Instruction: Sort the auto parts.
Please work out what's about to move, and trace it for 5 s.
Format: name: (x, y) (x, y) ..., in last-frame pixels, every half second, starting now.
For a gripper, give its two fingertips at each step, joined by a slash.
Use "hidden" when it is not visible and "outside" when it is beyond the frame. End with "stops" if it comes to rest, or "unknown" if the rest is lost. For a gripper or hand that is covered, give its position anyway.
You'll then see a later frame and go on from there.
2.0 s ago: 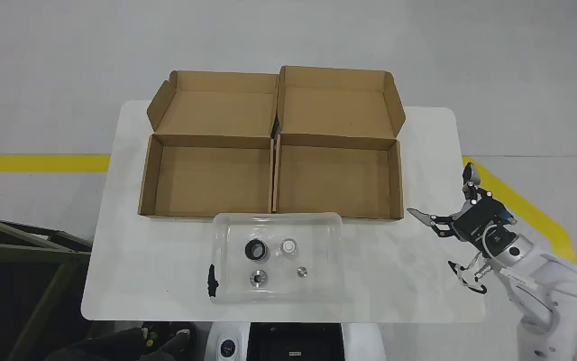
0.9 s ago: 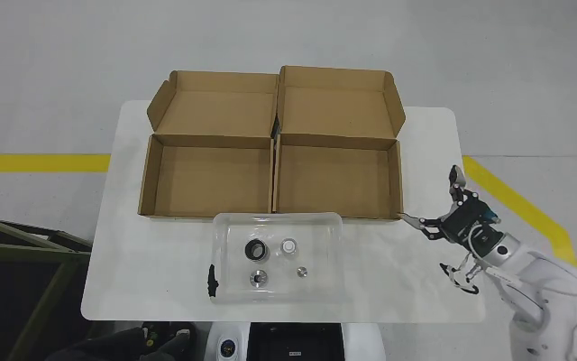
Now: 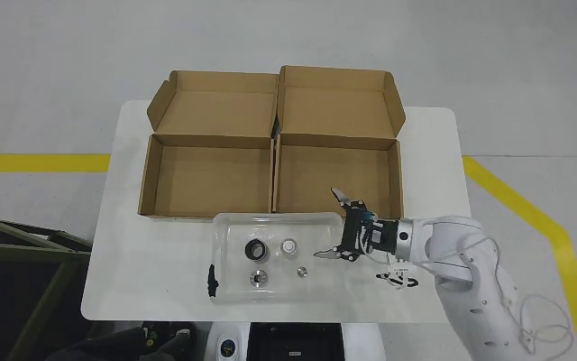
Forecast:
small white bottle: (288, 247) (288, 247) (288, 247) (288, 247) (288, 247) (286, 241) (281, 226) (281, 209) (298, 178) (305, 154) (302, 153)
robot's right gripper: (315, 259)/(328, 193) (293, 283)/(295, 215) (285, 291)/(283, 225) (286, 284)/(285, 225) (282, 266)/(282, 236) (276, 253)/(277, 235) (268, 244)/(269, 223) (271, 223)/(273, 201) (293, 185)/(298, 164) (297, 160)/(303, 142) (294, 157)/(298, 142)

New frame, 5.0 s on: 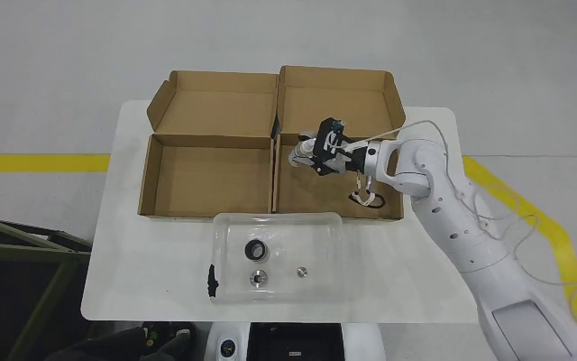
small white bottle: (302, 153) (300, 160) (297, 166) stops
robot's right gripper: (294, 157)/(298, 142) (291, 164)/(295, 151) (289, 170)/(293, 157) (289, 173)/(297, 140) (294, 190)/(301, 142) (286, 255)/(286, 197) (295, 275)/(292, 221) (298, 283)/(295, 234) (299, 289)/(294, 244) (300, 286)/(295, 252) (300, 278)/(297, 260)

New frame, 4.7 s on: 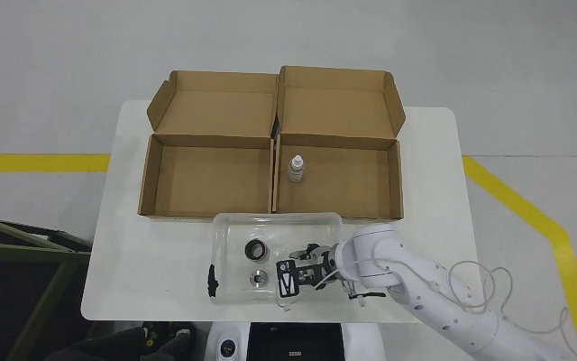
small silver metal fitting: hidden hidden hidden (283, 222) (292, 210) (308, 190) (323, 171) hidden hidden hidden hidden
robot's right gripper: (300, 284)/(296, 255) (298, 274)/(297, 266) (289, 263)/(287, 255) (280, 235)/(280, 226) (294, 208)/(295, 198) (313, 187)/(316, 177) (320, 176)/(323, 167) (320, 173)/(321, 165) (317, 175)/(318, 168) (316, 179)/(317, 172) (314, 184)/(316, 170)

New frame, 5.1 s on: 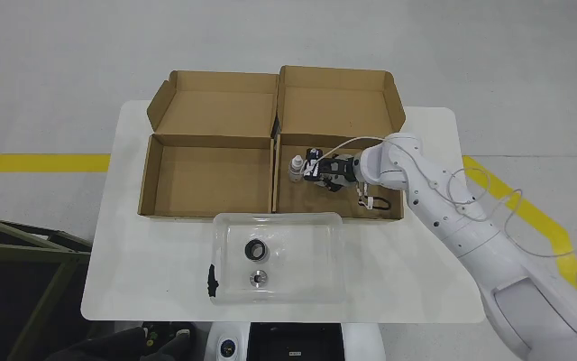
robot's right gripper: (314, 184)/(316, 167) (320, 174)/(324, 148) (311, 190)/(315, 160) (278, 230)/(278, 195) (256, 254)/(251, 219) (250, 269)/(244, 231) (256, 270)/(248, 226) (255, 268)/(248, 227) (255, 270)/(247, 230) (250, 264)/(245, 239) (244, 262)/(239, 237)

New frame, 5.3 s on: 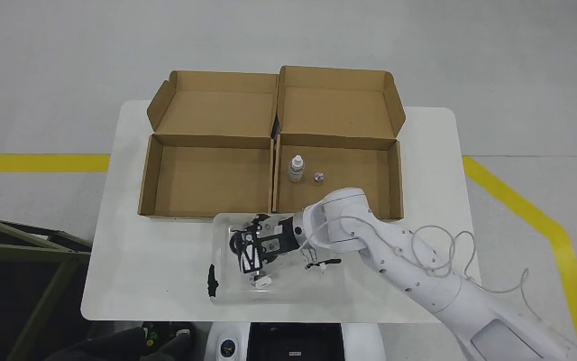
black cylindrical sleeve: (242, 243) (242, 226) (246, 207) (248, 188) (248, 169) (243, 166) hidden hidden hidden hidden hidden
robot's right gripper: (241, 258)/(236, 230) (240, 241)/(237, 212) (242, 222)/(241, 192) (244, 203)/(244, 175) (243, 181)/(245, 155) (239, 179)/(239, 155) (239, 177)/(239, 154) (242, 177)/(242, 154) (242, 176)/(241, 149) (226, 182)/(224, 148) (227, 208)/(223, 172)

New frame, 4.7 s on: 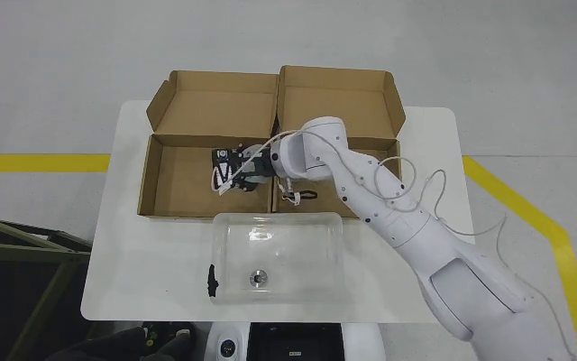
silver metal ring: (259, 278) (259, 278) (259, 278) (259, 278) hidden hidden hidden hidden hidden (239, 248) (240, 227)
robot's right gripper: (224, 190)/(221, 155) (232, 225)/(227, 191) (241, 256)/(235, 221) (248, 276)/(241, 241) (256, 291)/(247, 256) (263, 297)/(251, 257) (261, 297)/(250, 259) (256, 291)/(248, 265) (248, 281)/(243, 265) (240, 271)/(236, 254) (236, 239)/(234, 219)

